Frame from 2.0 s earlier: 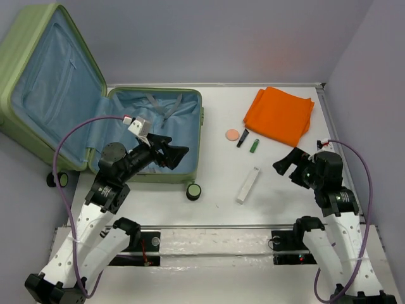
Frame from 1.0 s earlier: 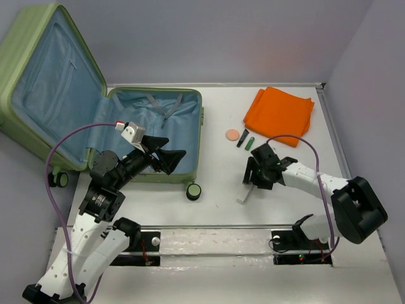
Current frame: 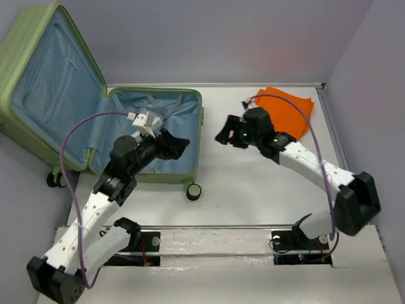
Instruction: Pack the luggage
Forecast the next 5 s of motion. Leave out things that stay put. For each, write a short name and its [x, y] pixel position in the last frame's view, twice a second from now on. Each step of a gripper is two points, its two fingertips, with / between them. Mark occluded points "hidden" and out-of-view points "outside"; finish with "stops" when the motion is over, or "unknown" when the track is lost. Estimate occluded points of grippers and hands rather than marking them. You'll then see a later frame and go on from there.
slim white box: [145, 130] [148, 132] [152, 137] [152, 137] [152, 137] hidden [152, 137] stops
small green tube: hidden [251, 144] [253, 146] hidden hidden [159, 145] [154, 155] [153, 157] stops
black cosmetic tube: hidden hidden hidden hidden [242, 138] [242, 138] [242, 138] hidden hidden [159, 151] [159, 158]
robot's left gripper: [175, 137]/[190, 140] [242, 135]/[251, 137] [254, 137]/[261, 140] [252, 142]/[255, 143] [244, 124]/[247, 125] [148, 120]/[166, 113] [154, 115]/[172, 110] [151, 125]/[171, 124] [151, 126]/[171, 126] [148, 126]/[168, 126] [147, 126]/[169, 126]
robot's right gripper: [217, 137]/[229, 139] [272, 157]/[280, 161] [272, 165]/[278, 169] [270, 166]/[277, 169] [268, 165]/[275, 168] [246, 138]/[258, 143] [238, 136]/[247, 139] [242, 141]/[246, 142] [240, 131]/[243, 132] [201, 117]/[215, 118] [226, 136]/[238, 136]

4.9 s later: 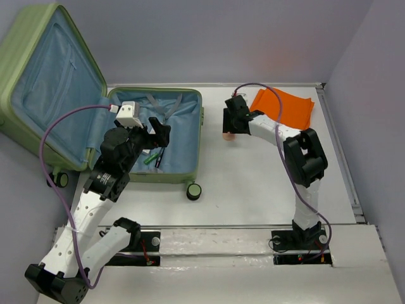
round peach makeup puff: [228, 134] [230, 123] hidden hidden hidden hidden [131, 141] stops
folded orange cloth: [280, 116] [280, 116] [280, 116] [280, 116] [280, 116] [268, 137] [263, 145] [263, 145] [264, 145] stops
robot's left gripper: [147, 126]/[169, 126] [148, 126]/[170, 126] [149, 126]/[171, 127] [149, 126]/[171, 127] [151, 127]/[172, 128] [163, 128]/[182, 130] [223, 137]/[243, 141] [225, 145]/[244, 144] [231, 140]/[245, 138] [239, 136]/[240, 136] [239, 136]/[241, 135]
robot's right gripper: [227, 130]/[238, 130] [232, 135]/[232, 135] [184, 108]/[198, 106] [247, 114]/[260, 116] [249, 119]/[253, 119] [240, 160]/[254, 159] [265, 144]/[283, 151] [271, 156]/[287, 165] [268, 161]/[282, 170] [280, 152]/[292, 167] [285, 146]/[294, 161]

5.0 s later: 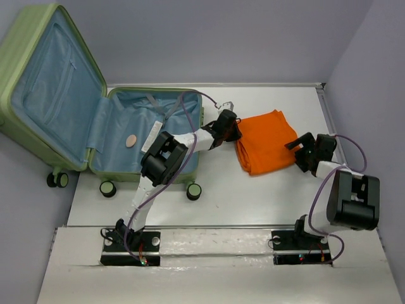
green hard-shell suitcase: [98, 105] [98, 105] [98, 105] [98, 105] [98, 105] [98, 105] [98, 105] [98, 104] [122, 107] [149, 126] [178, 131]
folded orange cloth: [266, 143] [265, 137] [232, 135] [182, 134] [153, 134] [154, 134] [154, 134] [154, 134] [156, 131] hidden hidden
robot's left gripper: [239, 135]/[241, 135] [238, 130]/[239, 130] [241, 108]/[243, 107] [136, 78]/[142, 73] [121, 82]/[144, 72] [46, 157]/[63, 135] [41, 153]/[54, 140] [42, 144]/[42, 144] [82, 135]/[83, 134] [161, 147]/[183, 155] [144, 108]/[173, 106]
robot's right gripper: [285, 145]/[293, 159] [282, 140]/[283, 143] [258, 116]/[260, 118] [184, 107]/[188, 109] [163, 141]/[179, 140] [176, 128]/[191, 122] [186, 145]/[201, 138] [195, 138]/[210, 134] [199, 139]/[199, 139] [204, 133]/[205, 133] [217, 136]/[218, 137]

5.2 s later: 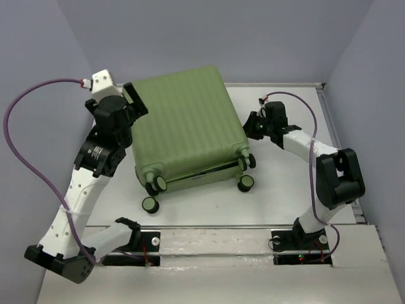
green hard-shell suitcase: [189, 132] [193, 132] [193, 132] [194, 129] [195, 124] [196, 121] [201, 122] [204, 122] [206, 122] [206, 122] [210, 121]
robot's left gripper: [115, 107]/[139, 97] [107, 105]/[121, 89] [125, 72]/[134, 60] [155, 81]/[161, 73] [143, 98]/[150, 89] [135, 137]/[146, 126] [152, 150]/[165, 143] [162, 150]/[175, 145] [166, 161]/[178, 158] [185, 168]/[197, 168] [207, 169]/[216, 170]
robot's right gripper: [239, 132]/[241, 133] [271, 112]/[275, 113] [218, 180]/[218, 180] [225, 175]/[225, 175] [237, 150]/[237, 150] [228, 90]/[242, 96] [231, 80]/[246, 80] [217, 179]/[223, 175] [217, 170]/[224, 165] [219, 168]/[219, 168] [210, 184]/[210, 184]

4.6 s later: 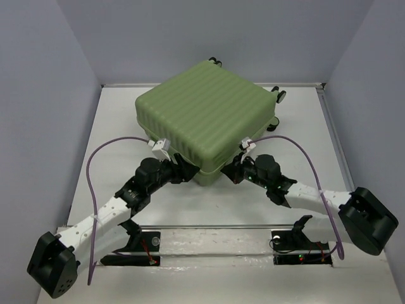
green hard-shell suitcase: [207, 122] [210, 121] [213, 121] [215, 120] [215, 120] [212, 121] [206, 123] [212, 128] stops
robot's left gripper: [188, 168]/[199, 168] [208, 169]/[217, 170] [197, 163]/[214, 164] [139, 90]/[158, 81] [131, 101]/[145, 89] [155, 118]/[166, 106] [143, 146]/[154, 132] [149, 170]/[165, 159] [152, 125]/[169, 117] [158, 150]/[175, 147] [159, 134]/[176, 128]
robot's right gripper: [219, 169]/[219, 169] [209, 183]/[209, 183] [203, 181]/[207, 180] [228, 182]/[228, 182] [272, 153]/[272, 153] [257, 142]/[258, 142] [250, 123]/[254, 124] [248, 111]/[264, 115] [264, 81]/[274, 86] [270, 150]/[270, 150] [270, 163]/[274, 165]

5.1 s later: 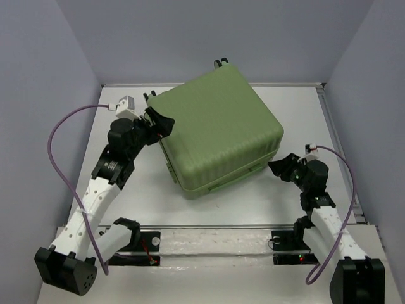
green hard-shell suitcase: [215, 129] [214, 129] [213, 128] [216, 127] [221, 124] [226, 126] stops
robot's left gripper: [155, 127]/[172, 120] [149, 150]/[166, 143] [165, 174]/[173, 169] [182, 172]/[184, 170] [184, 168]/[186, 166] [160, 150]/[177, 141] [154, 113]/[167, 101] [161, 98]/[171, 85] [168, 97]/[176, 85] [166, 88]/[172, 77] [164, 41]/[164, 41]
robot's right gripper: [268, 162]/[273, 164] [265, 156]/[269, 156] [263, 157]/[263, 157] [241, 174]/[241, 174] [193, 194]/[193, 194] [199, 200]/[201, 199] [201, 223]/[210, 215] [198, 233]/[208, 225] [196, 232]/[206, 223] [198, 230]/[209, 221] [206, 227]/[220, 217]

